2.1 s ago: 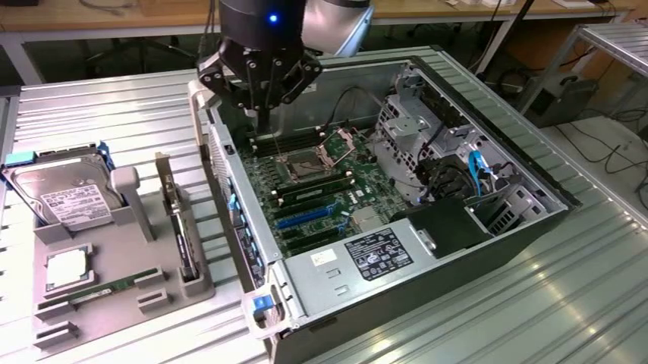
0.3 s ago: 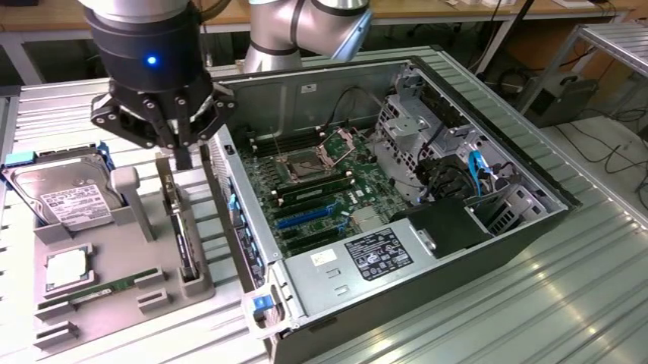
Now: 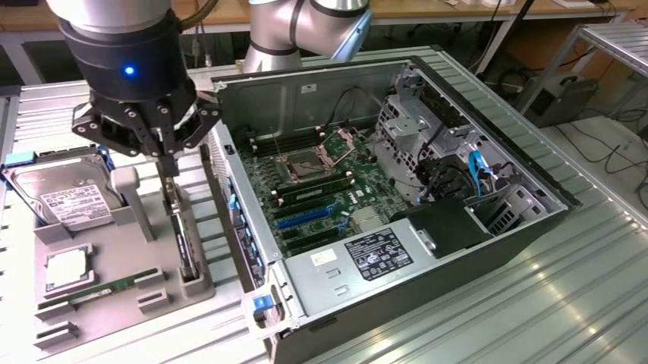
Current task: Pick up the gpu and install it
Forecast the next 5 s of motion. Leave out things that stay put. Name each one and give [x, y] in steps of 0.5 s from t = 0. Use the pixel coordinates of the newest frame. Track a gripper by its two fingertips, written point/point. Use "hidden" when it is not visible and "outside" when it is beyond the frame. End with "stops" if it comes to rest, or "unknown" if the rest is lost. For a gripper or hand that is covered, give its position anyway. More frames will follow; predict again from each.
gripper: [173, 172]/[170, 173] [169, 180]/[166, 180] [169, 180]/[166, 180] [169, 180]/[166, 180] [170, 180]/[166, 181] [178, 178]/[158, 182] [179, 183]/[152, 188] [179, 189]/[153, 195] [181, 194]/[155, 200] [183, 201]/[157, 206] [184, 207]/[159, 212]

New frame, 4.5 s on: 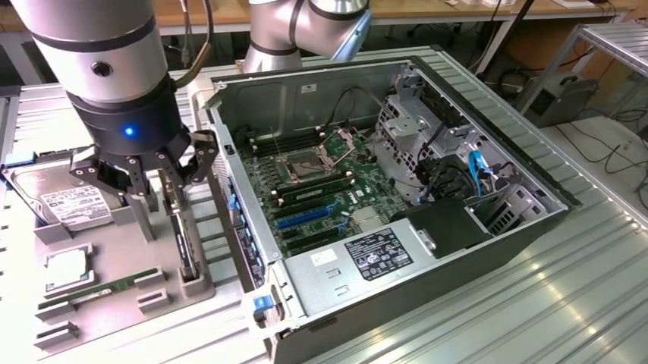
gripper: [183, 201]/[157, 206] [184, 207]/[159, 212] [186, 213]/[162, 218] [187, 217]/[163, 223] [189, 222]/[165, 227] [189, 225]/[166, 231] stops

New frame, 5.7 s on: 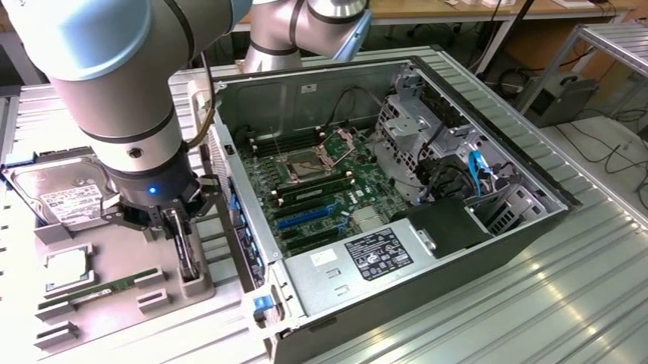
graphics card with black fan: [177, 224] [176, 224] [177, 224] [178, 224] [178, 223] [176, 219] [174, 215] [171, 207] [167, 196] [171, 184] [178, 171]
gripper: [190, 229]/[169, 235] [186, 230]/[173, 234] [186, 230]/[173, 234] [185, 230]/[173, 234] [185, 230]/[172, 234] [184, 229]/[172, 233] [182, 221]/[169, 225] [178, 207]/[163, 211] [174, 196]/[159, 200] [173, 183]/[157, 187] [179, 171]/[162, 175]

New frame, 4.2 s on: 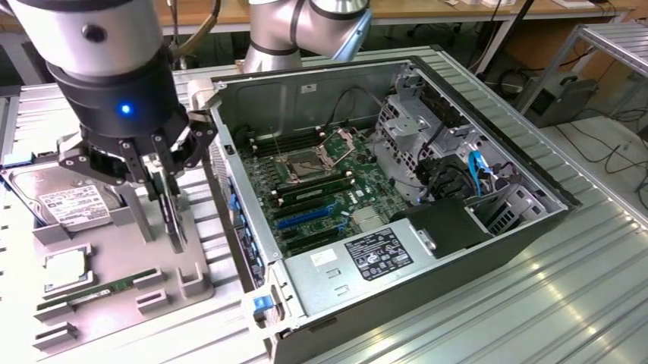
graphics card with black fan: [166, 191] [174, 179] [182, 166] [189, 154] [210, 146] [231, 138] [253, 132] [277, 128] [297, 125] [316, 123] [334, 122]
gripper: [173, 191]/[158, 195] [174, 178]/[158, 183] [183, 165]/[166, 169] [200, 147]/[182, 151] [219, 128]/[201, 132] [240, 119]/[223, 122] [263, 116]/[247, 118] [286, 114]/[270, 117] [303, 114]/[289, 116] [323, 114]/[310, 116] [343, 115]/[332, 117]

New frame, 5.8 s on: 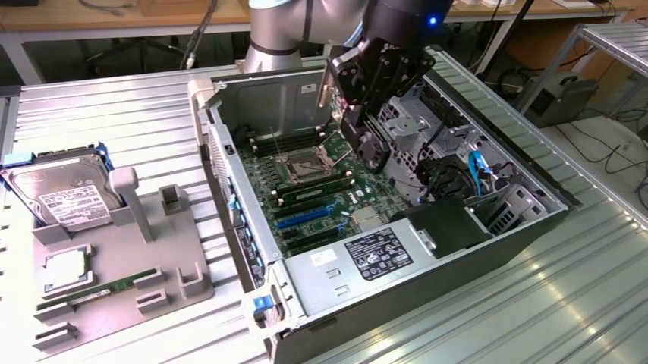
graphics card with black fan: [357, 124] [357, 127] [356, 127] [356, 127] [356, 127] [355, 127] [355, 127] [353, 127] [351, 127] [348, 128] [345, 129]

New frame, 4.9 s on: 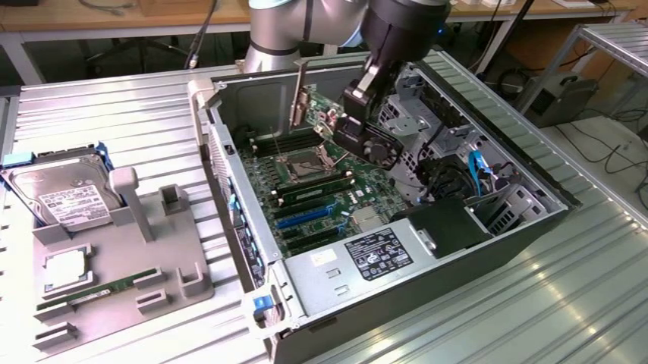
graphics card with black fan: [345, 128] [343, 130] [341, 132] [339, 134] [338, 136] [336, 139] [335, 142] [334, 145] [333, 147] [331, 149] [329, 151]
gripper: [359, 125]/[354, 132] [357, 126]/[353, 134] [355, 127]/[353, 135] [354, 128]/[353, 137] [352, 130]/[353, 139] [351, 132]/[353, 141] [350, 134]/[353, 143] [349, 136]/[353, 145] [348, 138]/[353, 147] [347, 139]/[352, 148] [340, 143]/[345, 152]

